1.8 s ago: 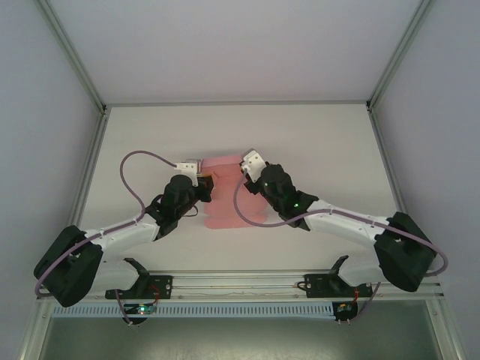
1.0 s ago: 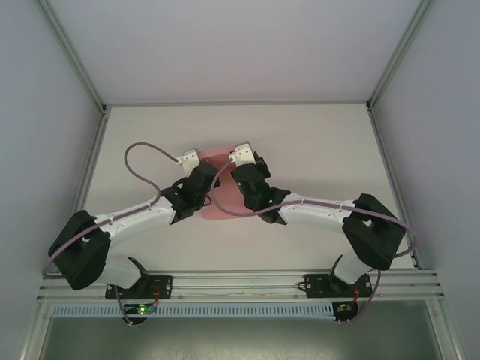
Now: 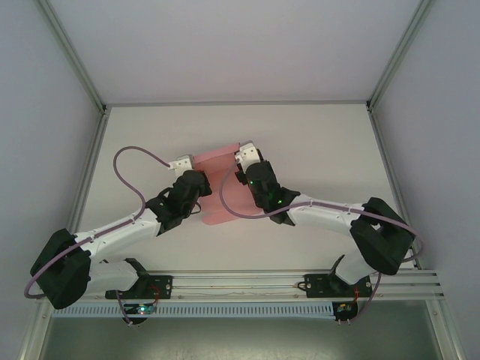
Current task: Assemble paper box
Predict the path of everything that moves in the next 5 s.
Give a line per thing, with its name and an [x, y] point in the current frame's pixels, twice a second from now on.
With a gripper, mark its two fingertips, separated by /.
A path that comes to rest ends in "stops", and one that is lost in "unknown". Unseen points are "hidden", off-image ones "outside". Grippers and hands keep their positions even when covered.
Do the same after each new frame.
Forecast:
pink paper box: [227, 182] [230, 179] [232, 176] [233, 172] [234, 175] [230, 181] [229, 188] [235, 197] [234, 205] [233, 207] [231, 200]
robot's left gripper: [201, 172]/[201, 172] [201, 174]/[201, 174] [206, 171]/[207, 171] [206, 167]/[206, 167] [209, 170]/[210, 170] [206, 174]/[206, 174] [207, 176]/[208, 176] [228, 176]/[228, 176] [234, 189]/[234, 190] [234, 191]/[234, 191] [238, 185]/[238, 186]
robot's right gripper: [244, 152]/[252, 149] [241, 159]/[254, 151] [252, 149]/[254, 149] [254, 141]/[255, 140] [252, 145]/[255, 144] [245, 160]/[266, 145] [253, 158]/[278, 142] [284, 176]/[311, 167] [290, 180]/[317, 173] stops

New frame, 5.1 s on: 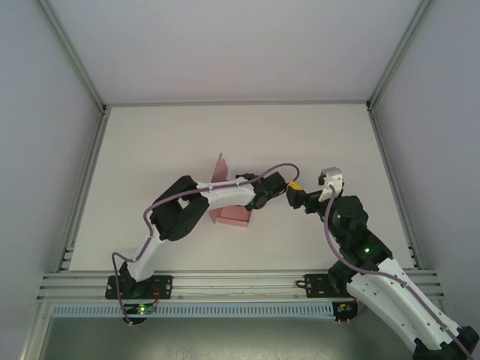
pink paper box: [230, 199] [236, 199] [236, 198] [235, 197] [235, 197] [235, 197] [232, 197] [228, 197] [233, 197] [234, 186] [233, 176]
robot's left gripper: [239, 184]/[239, 185] [244, 180]/[244, 189] [248, 164]/[249, 185] [235, 145]/[246, 171] [184, 158]/[213, 169] [180, 172]/[209, 179] [181, 173]/[210, 181] [184, 172]/[212, 181] [195, 169]/[216, 179] [203, 181]/[215, 189] [209, 174]/[210, 174]
robot's right gripper: [292, 180]/[320, 174] [292, 181]/[320, 174] [294, 181]/[322, 174] [298, 183]/[325, 173] [266, 179]/[285, 159] [241, 165]/[236, 141] [235, 175]/[229, 161] [239, 170]/[238, 169] [251, 173]/[251, 173] [255, 167]/[255, 167] [255, 163]/[255, 163]

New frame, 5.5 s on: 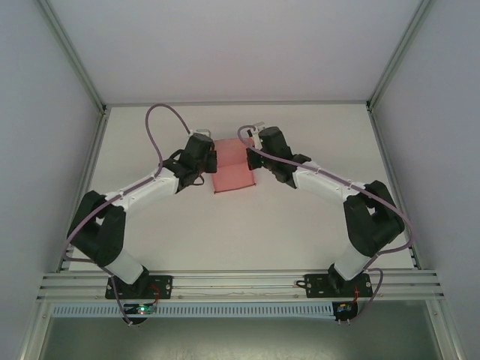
pink paper box: [232, 166] [234, 164] [231, 169] [229, 177] [229, 183] [227, 184] [227, 182] [226, 180] [226, 178] [229, 177] [232, 176]
robot's left gripper: [209, 155]/[209, 155] [213, 151]/[213, 151] [211, 156]/[212, 156] [211, 163]/[212, 163] [211, 171]/[212, 171] [202, 187]/[216, 189] [177, 172]/[205, 170] [189, 169]/[214, 163] [204, 170]/[218, 166] [204, 174]/[216, 170] [213, 172]/[216, 171]
robot's right gripper: [250, 148]/[250, 148] [248, 148]/[249, 148] [248, 158]/[248, 158] [249, 165]/[249, 165] [250, 172]/[250, 172] [250, 175]/[250, 175] [247, 177]/[248, 177] [244, 178]/[244, 178] [244, 188]/[249, 186] [251, 209]/[266, 199] [254, 174]/[277, 170]

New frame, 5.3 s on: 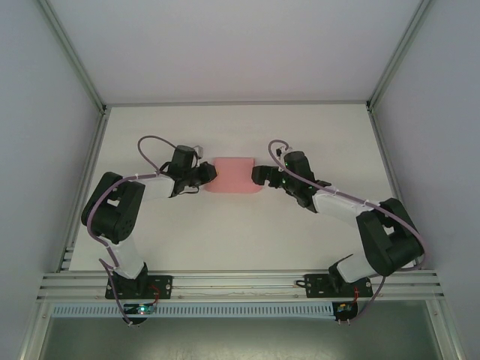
pink paper box: [234, 175] [233, 176] [232, 175] [236, 174] [243, 171] [251, 169] [252, 174] [251, 177] [251, 180] [246, 191] [242, 196]
robot's left gripper: [214, 173]/[216, 172] [214, 174]/[215, 174] [212, 175]/[212, 175] [211, 175]/[211, 175] [200, 168]/[220, 167] [227, 170]/[243, 196] [235, 175]/[243, 202] [235, 172]/[240, 191] [238, 176]/[241, 187] [233, 193]/[234, 205] [231, 191]/[233, 201]
robot's right gripper: [255, 169]/[276, 170] [250, 171]/[268, 175] [243, 169]/[260, 174] [240, 168]/[246, 171] [247, 168]/[252, 171] [262, 165]/[266, 170] [263, 170]/[266, 178] [260, 172]/[263, 182] [263, 165]/[271, 186] [293, 151]/[311, 155] [266, 184]/[282, 175]

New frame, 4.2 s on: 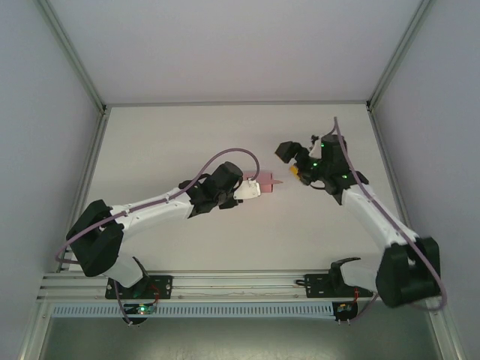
pink paper box: [251, 182] [243, 198] [241, 194] [241, 194] [241, 194] [241, 194] [241, 194] [240, 194] stops
robot's left gripper: [239, 180]/[241, 191] [232, 195]/[233, 205] [231, 192]/[233, 201] [232, 191]/[234, 201] [232, 191]/[234, 201] [232, 191]/[234, 200] [232, 191]/[234, 200] [230, 192]/[233, 201] [229, 191]/[231, 200] [230, 188]/[234, 200] [231, 177]/[240, 201]
robot's right gripper: [276, 150]/[290, 166] [278, 165]/[299, 160] [263, 185]/[277, 177] [262, 185]/[271, 178] [266, 186]/[269, 184] [264, 186]/[272, 181] [265, 183]/[266, 183] [261, 182]/[261, 182] stops

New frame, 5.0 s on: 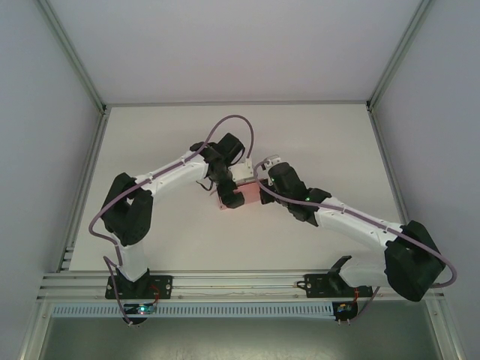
pink paper box: [237, 193] [238, 187] [238, 186] [238, 185] [238, 184] [238, 183] [240, 186] [241, 188] [239, 192] [237, 195] [235, 199]
robot's left gripper: [231, 178]/[240, 201] [214, 166]/[231, 188] [203, 172]/[216, 179] [210, 171]/[217, 175] [215, 172]/[215, 172] [217, 169]/[217, 169] [219, 174]/[219, 174] [222, 182]/[223, 182] [215, 186]/[224, 188] [200, 185]/[225, 186] [205, 192]/[224, 183]

